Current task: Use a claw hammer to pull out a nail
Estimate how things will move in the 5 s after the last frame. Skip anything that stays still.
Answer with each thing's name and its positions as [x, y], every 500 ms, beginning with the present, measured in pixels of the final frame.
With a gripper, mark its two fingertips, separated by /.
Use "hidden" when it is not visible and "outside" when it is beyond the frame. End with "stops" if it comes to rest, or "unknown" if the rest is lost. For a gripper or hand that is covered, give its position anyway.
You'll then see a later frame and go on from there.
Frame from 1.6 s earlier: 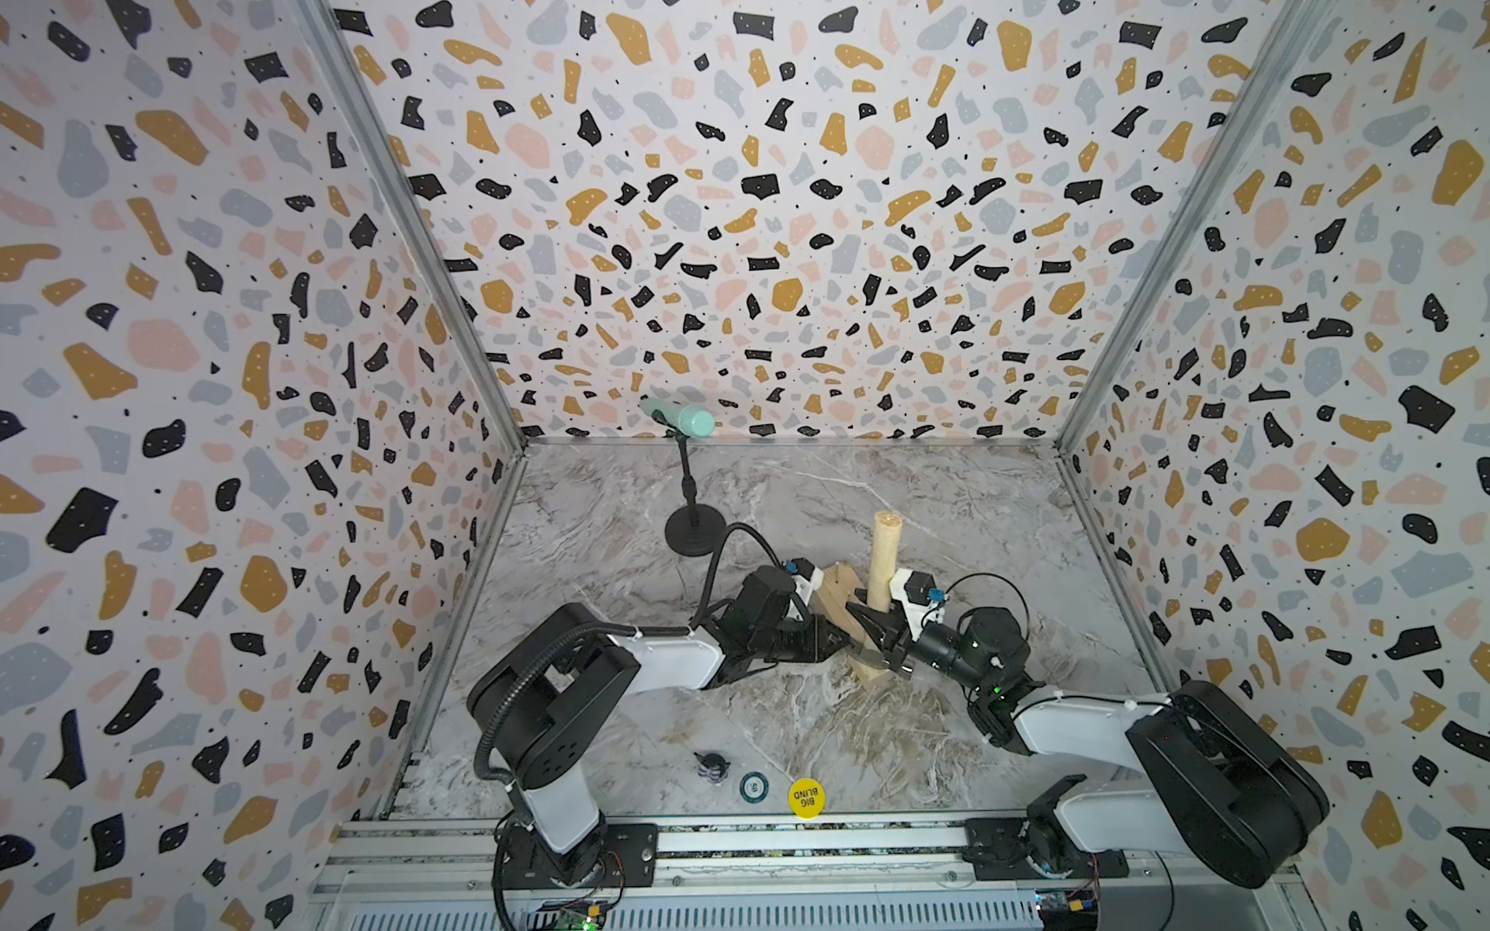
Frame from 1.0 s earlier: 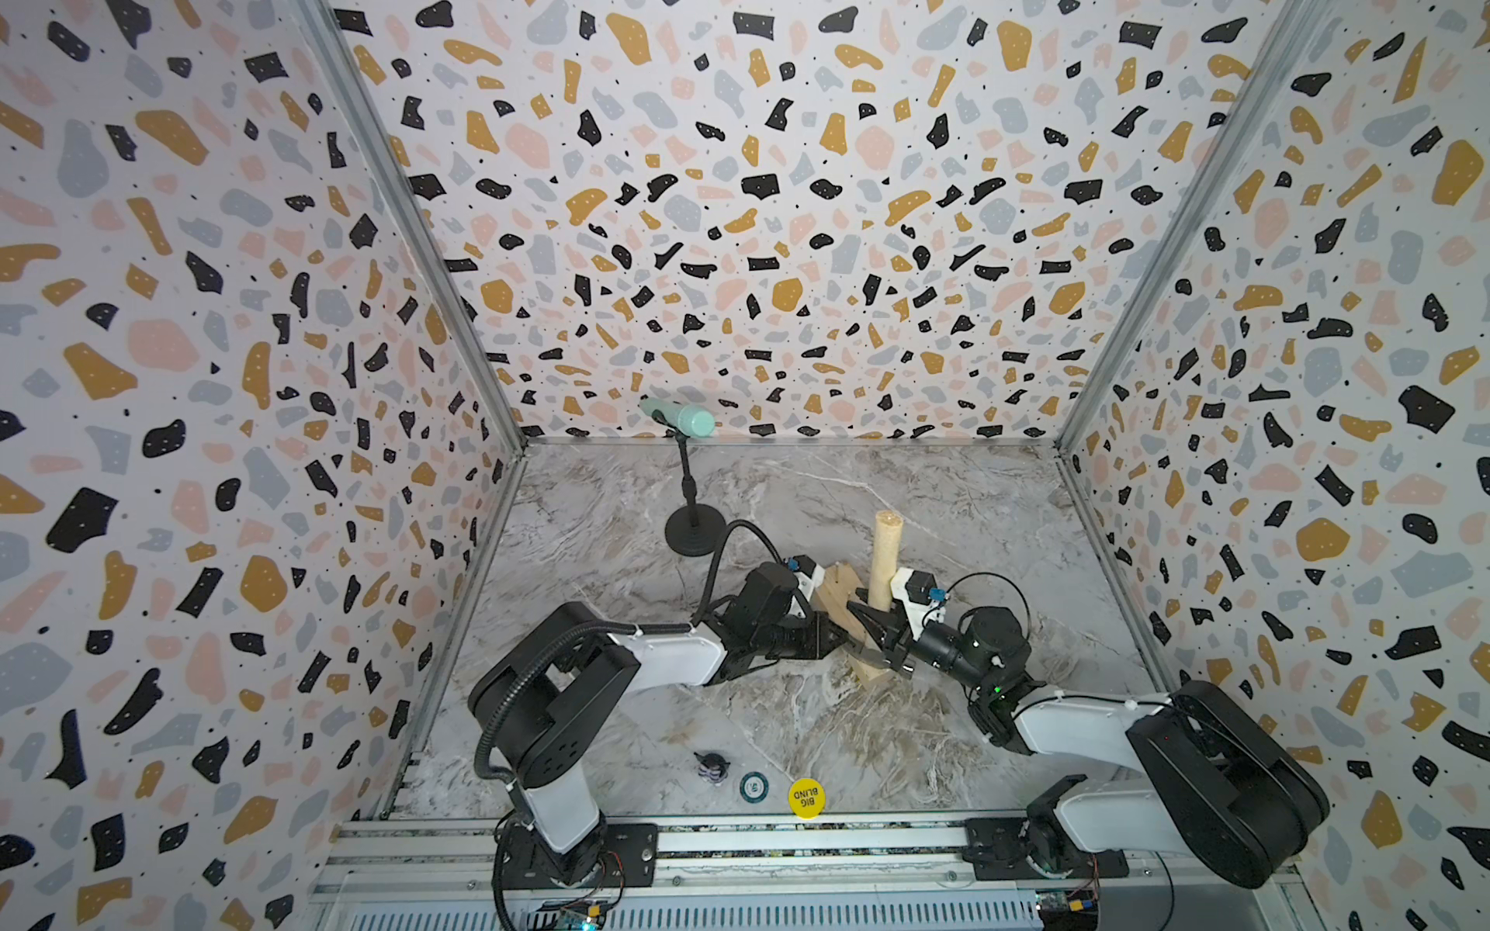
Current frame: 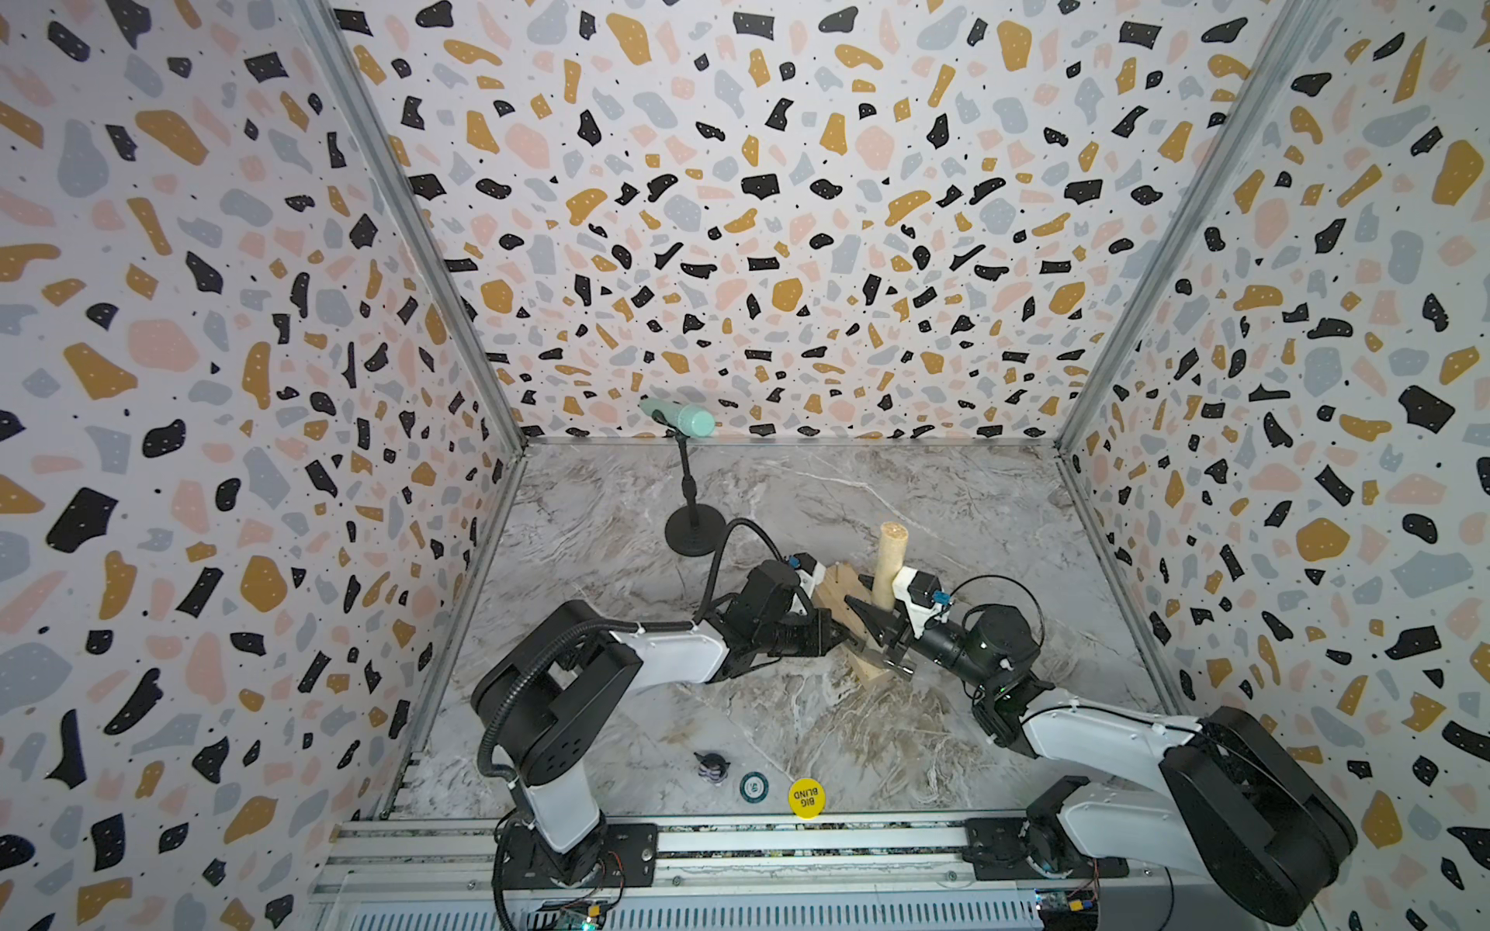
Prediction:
robot's right gripper: [846, 598]/[858, 579] [847, 584]/[861, 564] [850, 572]/[865, 551] [851, 561]/[866, 540] [853, 545]/[869, 524] [859, 533]/[876, 514] [860, 534]/[877, 517] [865, 543]/[882, 527] stops

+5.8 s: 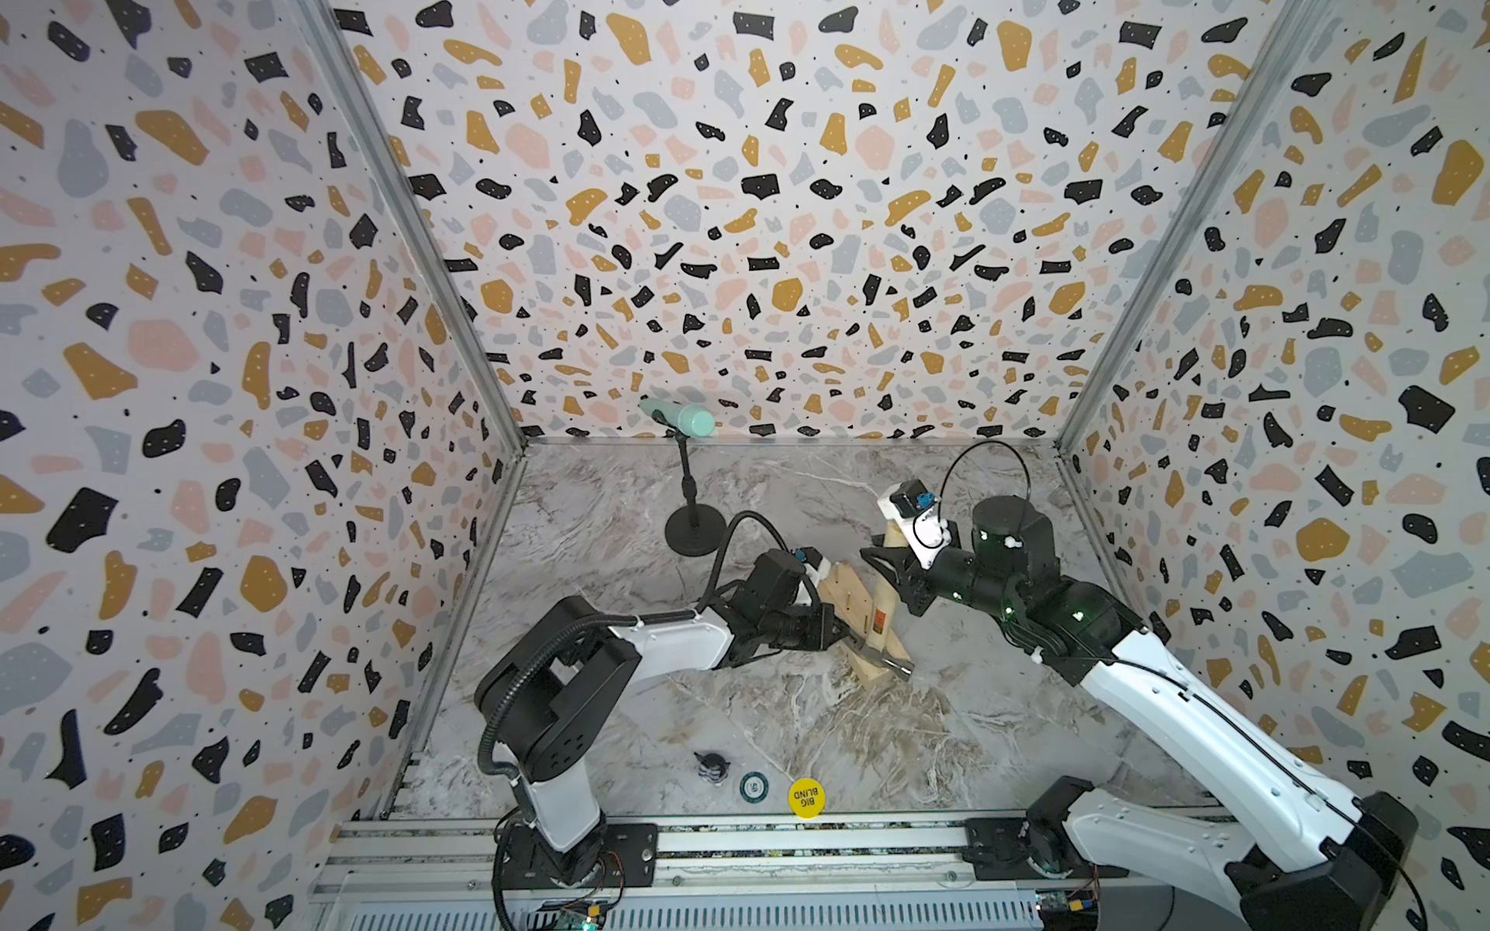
robot's left gripper: [843, 632]/[845, 632] [840, 628]/[851, 628] [838, 602]/[849, 603] [825, 599]/[837, 599] [818, 609]/[830, 608] stops

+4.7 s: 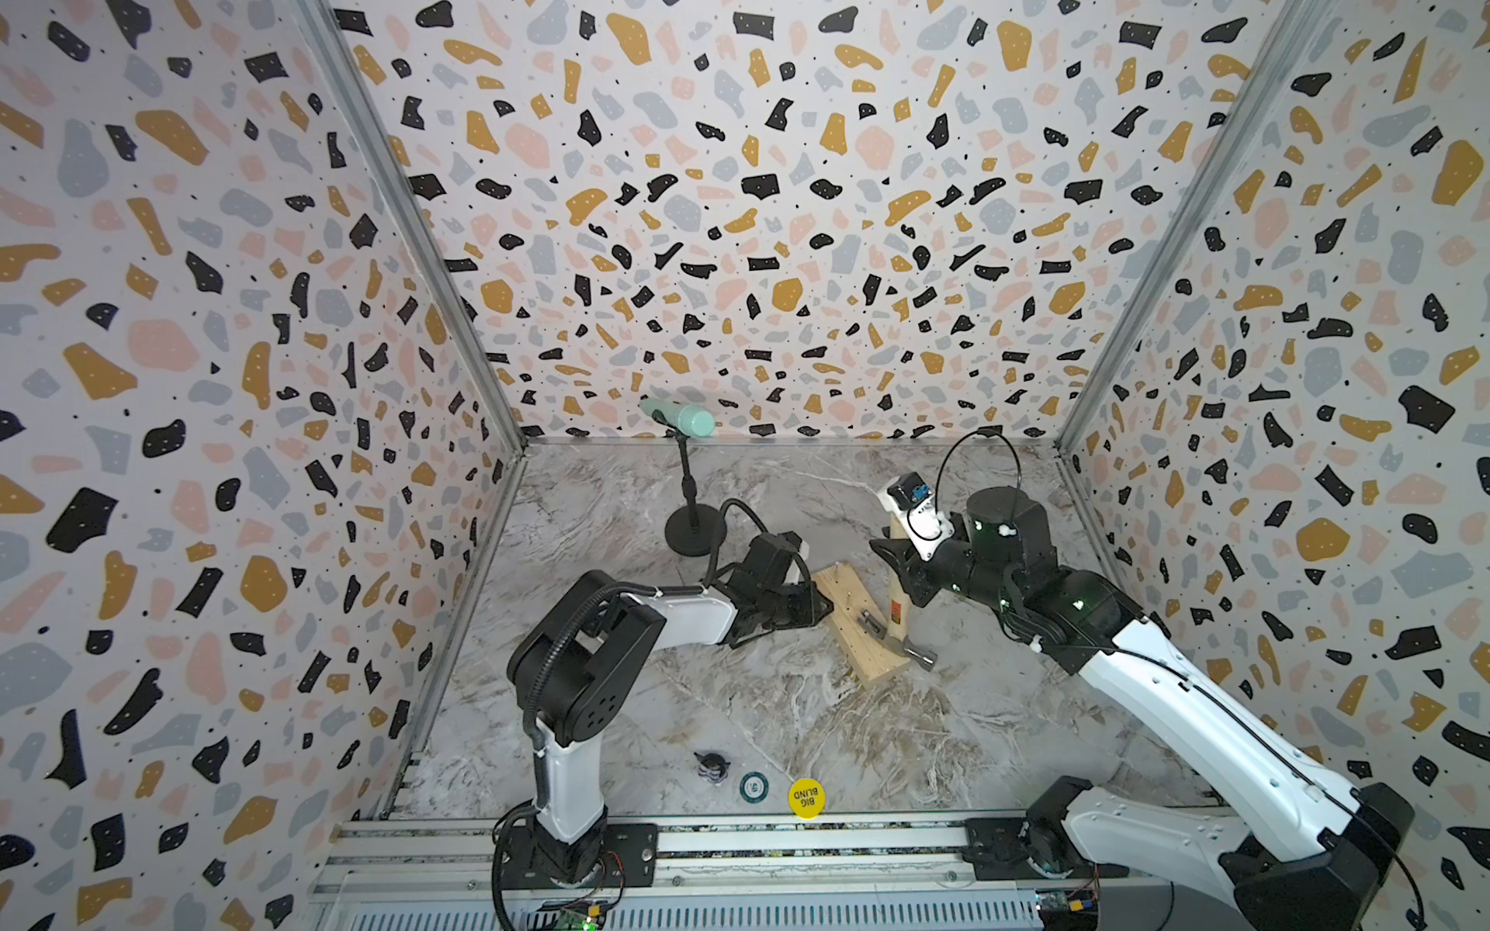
wooden-handled claw hammer: [899, 596] [899, 591] [901, 594] [911, 600] [917, 605] [922, 608] [928, 611] [932, 614] [935, 616] [941, 621] [947, 625]
robot's right gripper: [872, 543]/[883, 533] [878, 535]/[889, 526] [884, 536]/[895, 527] [900, 542]/[910, 534] [909, 552]/[920, 543] [916, 557]/[927, 548] [924, 563]/[935, 554] [929, 567]/[940, 558] [936, 570]/[948, 563] [948, 575]/[960, 568] [958, 583]/[970, 576]

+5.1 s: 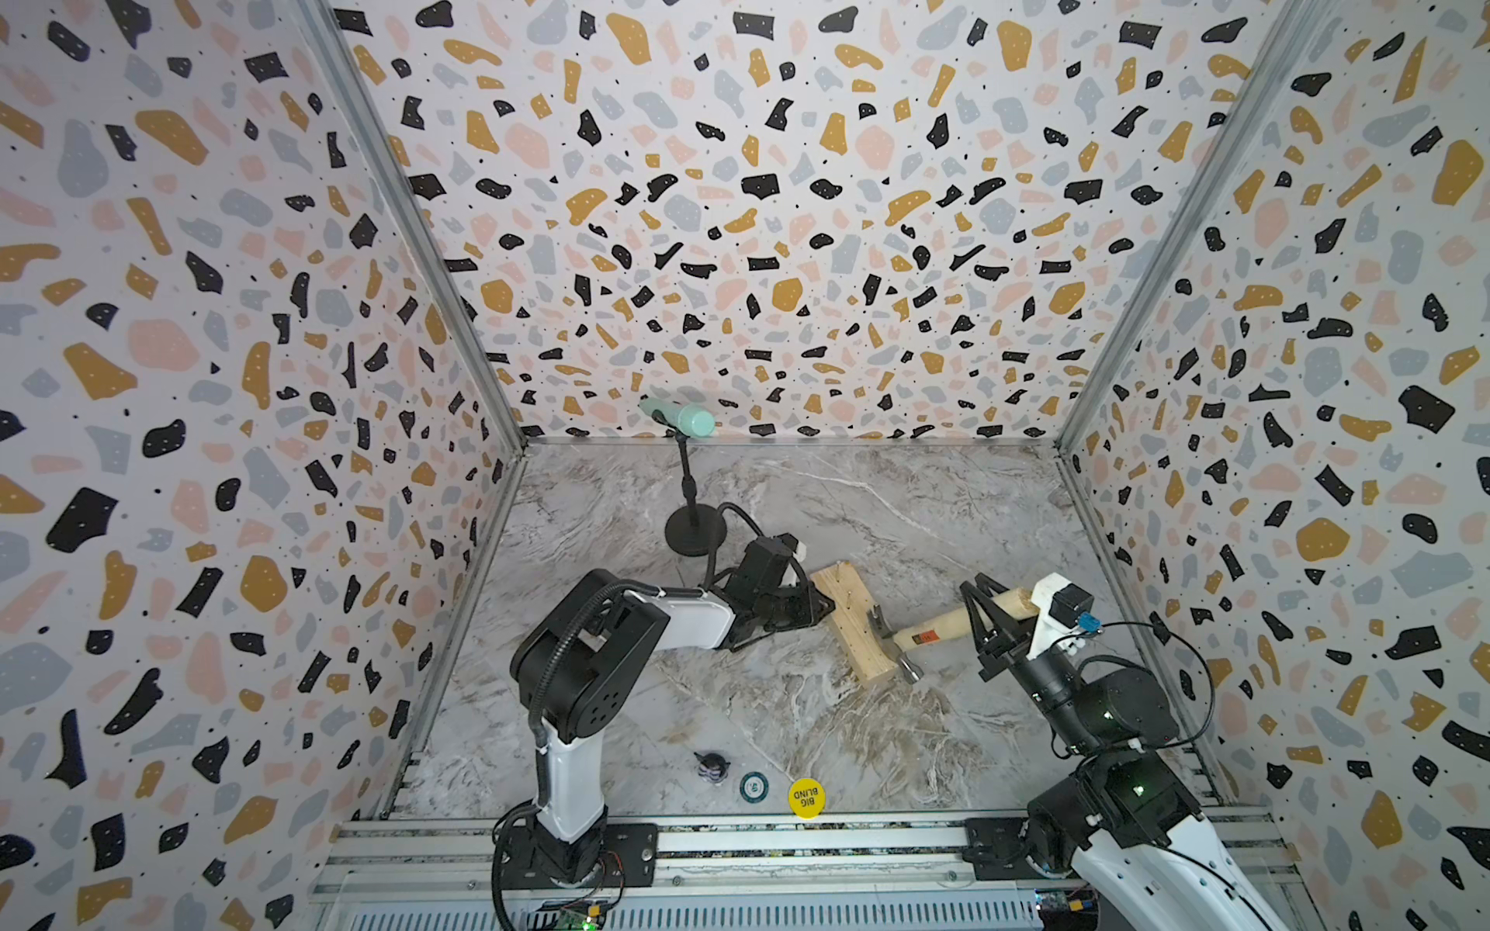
wooden-handled claw hammer: [947, 626] [950, 628] [957, 635] [973, 632] [968, 621] [951, 603] [938, 591] [927, 583] [913, 580] [901, 574] [893, 563]
robot's left gripper: [824, 611]/[831, 610] [824, 611]/[831, 610] [824, 612]/[831, 610] [825, 612]/[833, 611] [819, 617]/[832, 615] [809, 608]/[827, 608] [793, 594]/[812, 597] [771, 582]/[791, 587] [748, 585]/[767, 593] [757, 597]/[775, 609] [777, 610]/[795, 624]
robot's right gripper: [961, 584]/[973, 578] [967, 587]/[979, 581] [969, 582]/[982, 576] [974, 564]/[987, 557] [969, 532]/[981, 525] [938, 519]/[950, 514] [942, 499]/[951, 497] [924, 490]/[932, 487] [906, 488]/[913, 486] [893, 487]/[899, 486] [888, 472]/[893, 471]

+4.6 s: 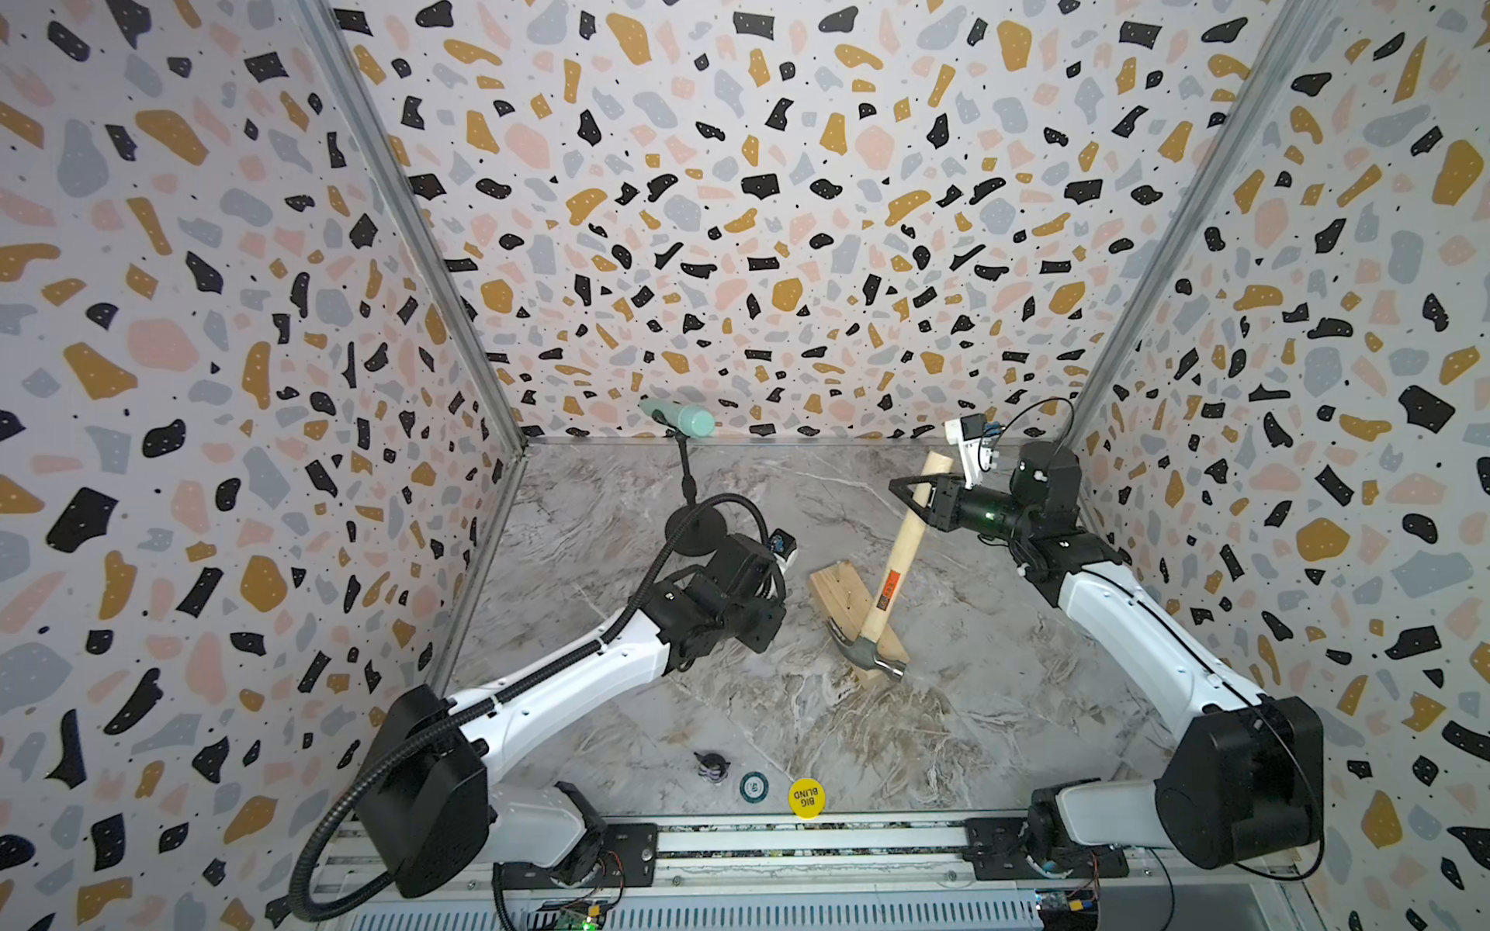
wooden-handled claw hammer: [899, 573] [892, 561] [881, 551] [878, 546] [875, 545] [874, 545] [873, 545] [872, 546] [871, 550] [873, 556] [882, 556]
robot's left gripper: [761, 600]/[779, 612] [779, 611]/[797, 626] [786, 617]/[804, 633] [787, 619]/[802, 633] [786, 621]/[797, 631] [786, 622]/[793, 628] [787, 623]/[791, 626] [789, 624]/[790, 625] [789, 623]/[790, 624] [784, 618]/[785, 619] [775, 610]/[776, 611]
robot's right gripper: [892, 483]/[898, 483] [886, 469]/[891, 469] [873, 459]/[878, 458] [869, 456]/[874, 455] [866, 452]/[871, 451] [866, 452]/[871, 450] [863, 454]/[867, 452] [861, 454]/[866, 453] [861, 456]/[865, 455] [862, 466]/[867, 464] [872, 465]/[878, 463]

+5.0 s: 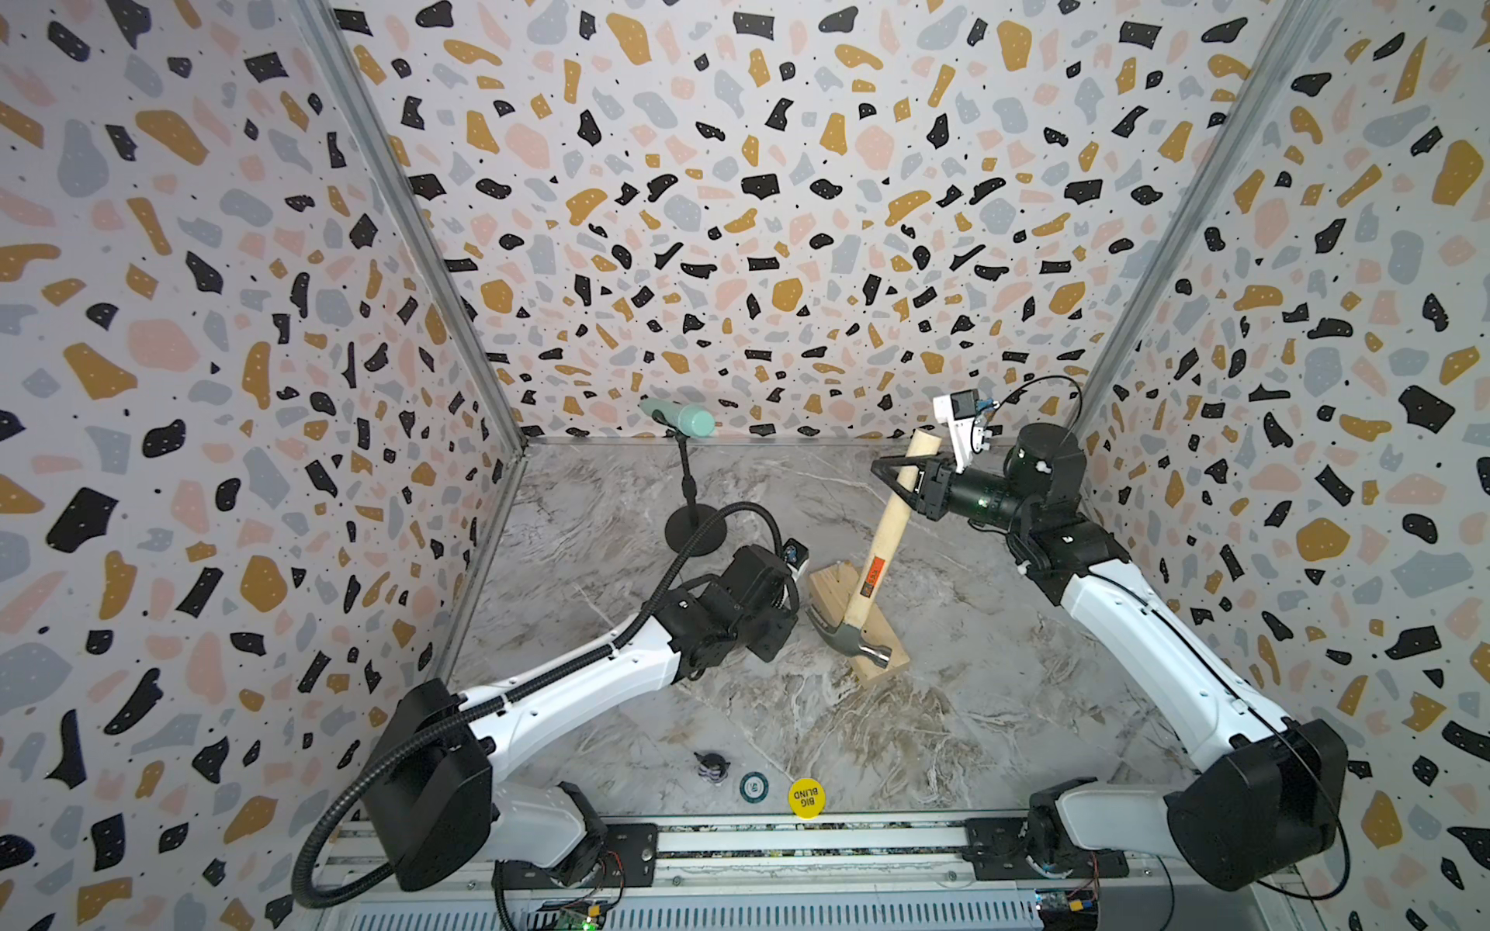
wooden-handled claw hammer: [882, 556] [884, 568] [878, 577] [868, 585] [859, 595] [858, 598] [857, 598] [857, 598] [858, 597] [863, 591] [873, 576]
robot's left gripper: [775, 610]/[776, 611] [769, 603]/[770, 603] [762, 603]/[764, 603] [761, 608]/[761, 609] [761, 625]/[761, 625] [762, 635]/[763, 635] [759, 642]/[760, 642] [757, 644]/[758, 644] [756, 643]/[760, 644] [761, 625]/[773, 627] [772, 611]/[793, 614]
robot's right gripper: [872, 465]/[878, 463] [879, 470]/[886, 468] [858, 496]/[867, 491] [840, 509]/[850, 501] [829, 530]/[839, 520] [827, 536]/[837, 525] [824, 538]/[835, 526] [825, 537]/[835, 526] [825, 537]/[835, 526] [828, 536]/[838, 525] [834, 526]/[844, 513]

